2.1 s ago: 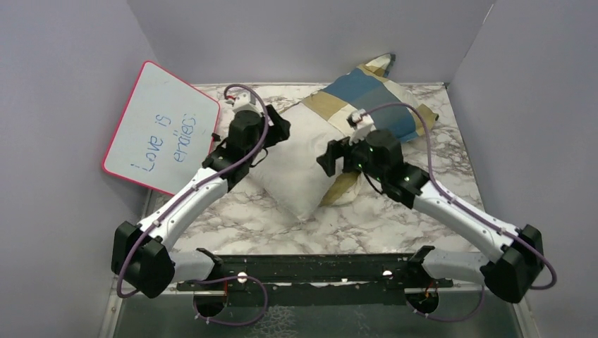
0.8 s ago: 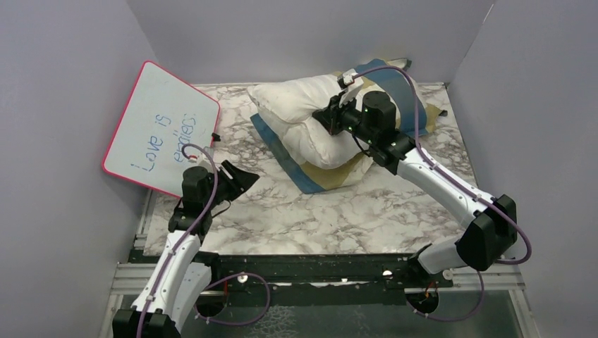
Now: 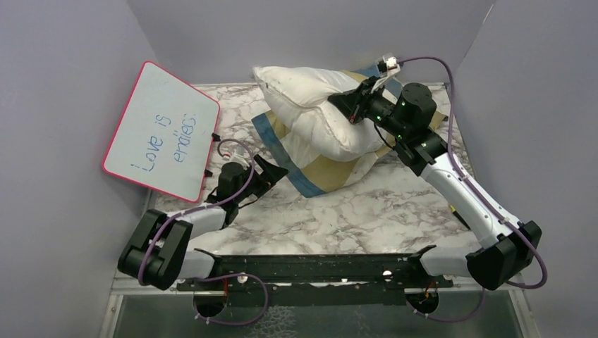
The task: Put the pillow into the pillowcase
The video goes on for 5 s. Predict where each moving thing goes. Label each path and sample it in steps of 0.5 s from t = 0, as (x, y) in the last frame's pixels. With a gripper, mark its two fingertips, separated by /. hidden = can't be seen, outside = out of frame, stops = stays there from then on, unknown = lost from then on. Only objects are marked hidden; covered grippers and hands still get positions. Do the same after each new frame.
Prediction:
white pillow: (328, 113) (329, 109) (329, 108) (329, 108) (320, 120) (321, 120) (316, 113) (315, 112) (312, 107) stops
blue, tan and cream pillowcase: (348, 134) (339, 144) (346, 146) (357, 142) (353, 142) (361, 139) (360, 139) stops
robot's left gripper: (275, 180)/(287, 170) (280, 181)/(293, 171) (296, 171)/(308, 162) (316, 147)/(316, 147) (301, 141)/(301, 141) (304, 136)/(304, 136) (298, 127)/(298, 127) stops
robot's right gripper: (330, 96)/(331, 96) (339, 81)/(340, 81) (341, 79)/(342, 79) (341, 82)/(342, 82) (338, 106)/(338, 106) (359, 95)/(377, 89) (368, 98)/(391, 93) (360, 107)/(377, 101) (363, 99)/(375, 95) (363, 96)/(377, 92) (355, 107)/(369, 102)

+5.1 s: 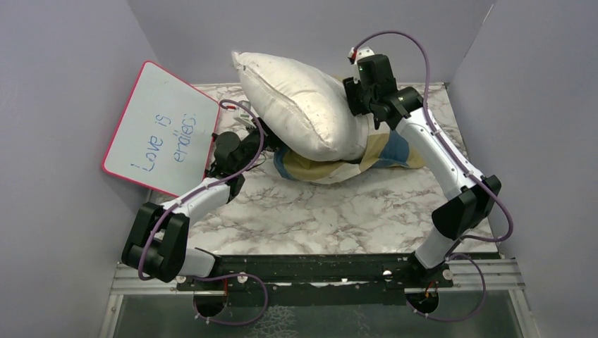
white pillow: (309, 109) (311, 109) (311, 109) (311, 109) (311, 107) (312, 106) (321, 95) (337, 76) (361, 73) (286, 158) (345, 179)
blue, tan and cream pillowcase: (355, 139) (359, 138) (359, 138) (358, 138) (358, 138) (359, 137) (338, 135) (304, 132) (338, 106) (346, 121) (403, 133)
robot's left gripper: (295, 127)/(295, 127) (295, 125)/(295, 125) (295, 125)/(295, 125) (295, 125)/(295, 125) (295, 124)/(295, 124) (297, 124)/(297, 124) (305, 92)/(305, 92) (331, 33)/(331, 33) outside outside (282, 44)/(283, 43)
robot's right gripper: (353, 104)/(369, 99) (364, 98)/(384, 91) (365, 98)/(384, 92) (359, 103)/(373, 98) (361, 102)/(374, 98) (365, 98)/(378, 94) (366, 95)/(366, 95) (354, 90)/(354, 90) (357, 86)/(357, 86) (337, 91)/(337, 91) (349, 95)/(349, 95)

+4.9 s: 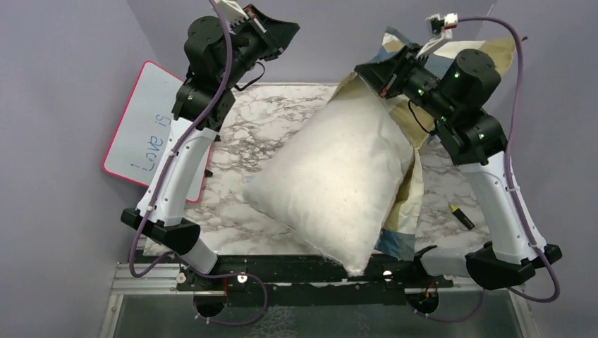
white pillow: (343, 177) (355, 186) (358, 188) (359, 189) (349, 182) (336, 173) (322, 164) (320, 161) (320, 160) stops
blue, tan and cream pillowcase: (406, 131) (390, 142) (388, 145) (389, 146) (388, 152) (385, 158) (383, 164) (382, 164) (381, 163) stops
robot's left gripper: (296, 24)/(296, 24) (264, 151)/(280, 149) (275, 206)/(289, 202) (296, 220)/(311, 214) (297, 123)/(297, 123) (289, 113)/(290, 113) (257, 134)/(278, 130) (262, 172)/(279, 166) (265, 157)/(285, 155) (279, 143)/(299, 165) (327, 169)/(331, 196)
robot's right gripper: (355, 67)/(355, 67) (342, 119)/(342, 119) (344, 120)/(344, 120) (344, 122)/(344, 122) (327, 113)/(327, 113) (322, 135)/(324, 134) (338, 131)/(351, 127) (329, 153)/(349, 143) (346, 160)/(369, 157) (357, 151)/(381, 152) (369, 139)/(392, 143)

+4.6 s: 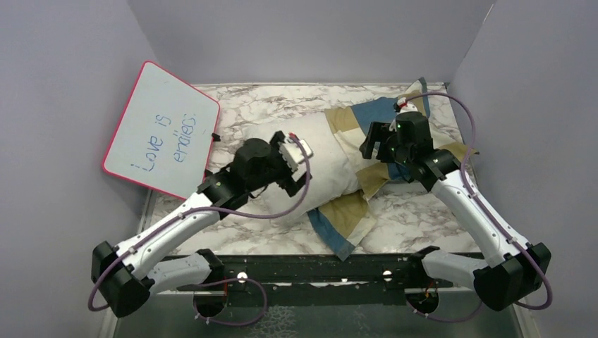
white pillow: (320, 159) (318, 156) (315, 137) (321, 131) (326, 135) (324, 138) (316, 145) (308, 147) stops
blue, tan and cream pillowcase: (380, 162) (381, 158) (367, 141) (366, 122) (371, 115) (372, 112) (362, 112) (345, 114) (335, 111) (327, 108) (327, 107)
robot's left gripper: (293, 150)/(310, 176) (327, 171)/(330, 196) (326, 143)/(326, 143) (322, 112)/(322, 112) (324, 115)/(324, 115) (315, 110)/(315, 110) (309, 106)/(309, 106) (287, 97)/(287, 97) (291, 111)/(292, 108) (237, 109)/(256, 102) (234, 129)/(258, 129)
robot's right gripper: (362, 147)/(385, 149) (372, 137)/(395, 142) (385, 129)/(409, 132) (356, 158)/(375, 160) (335, 160)/(355, 157) (326, 144)/(326, 144) (316, 142)/(316, 142) (303, 83)/(303, 83) (293, 92)/(294, 92) (295, 95)/(304, 94) (316, 120)/(333, 115)

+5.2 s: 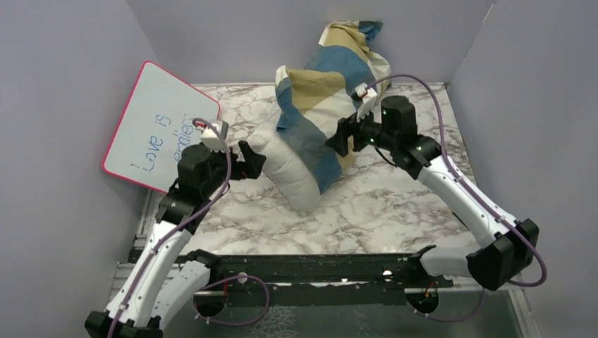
white pillow: (308, 145) (307, 145) (313, 135) (318, 126) (318, 129) (312, 134) (311, 135) (311, 136) (325, 136) (333, 135) (334, 136)
blue, tan and cream pillowcase: (327, 106) (327, 106) (329, 109) (330, 113) (331, 116) (329, 120) (329, 120) (330, 121) (340, 121) (345, 121) (346, 123)
robot's left gripper: (241, 155)/(266, 157) (268, 195)/(286, 195) (300, 173)/(300, 173) (299, 159)/(299, 158) (290, 167)/(301, 163) (257, 184)/(271, 177) (218, 165)/(234, 156) (210, 177)/(224, 169) (249, 183)/(263, 173) (267, 153)/(279, 146) (282, 145)/(282, 145)
robot's right gripper: (326, 142)/(342, 130) (320, 163)/(330, 151) (303, 157)/(303, 157) (276, 180)/(276, 180) (279, 158)/(285, 143) (273, 136)/(289, 123) (241, 152)/(256, 131) (241, 138)/(242, 136) (278, 134)/(278, 134) (289, 136)/(289, 136) (287, 134)/(296, 126)

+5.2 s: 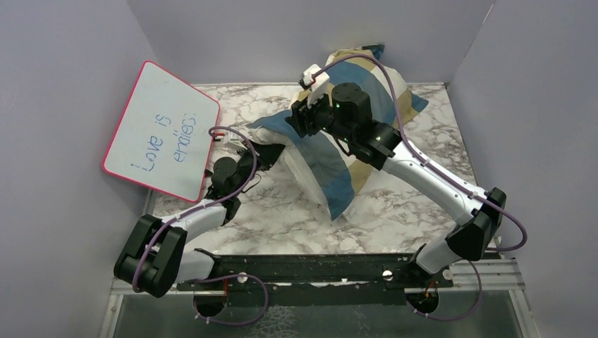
white pillow: (335, 136) (335, 136) (336, 136) (336, 136) (336, 136) (336, 139) (335, 141) (335, 146) (337, 151) (336, 155) (332, 163)
blue, tan and cream pillowcase: (346, 123) (348, 123) (349, 123) (349, 123) (349, 123) (346, 125) (343, 128) (347, 132) (352, 137) (352, 139) (345, 145)
robot's left gripper: (283, 143)/(283, 143) (286, 142)/(286, 142) (286, 142)/(287, 142) (286, 141)/(286, 141) (286, 140)/(286, 140) (286, 141)/(286, 141) (288, 133)/(288, 133) (288, 130)/(288, 130) (289, 129)/(289, 129) (274, 159)/(287, 155) (270, 186)/(285, 182)
robot's right gripper: (286, 118)/(297, 108) (275, 137)/(291, 119) (280, 134)/(294, 116) (283, 128)/(293, 118) (286, 123)/(299, 112) (291, 119)/(296, 114) (260, 138)/(260, 137) (251, 150)/(251, 150) (250, 154)/(250, 153) (278, 136)/(286, 127) (312, 173)/(330, 163)

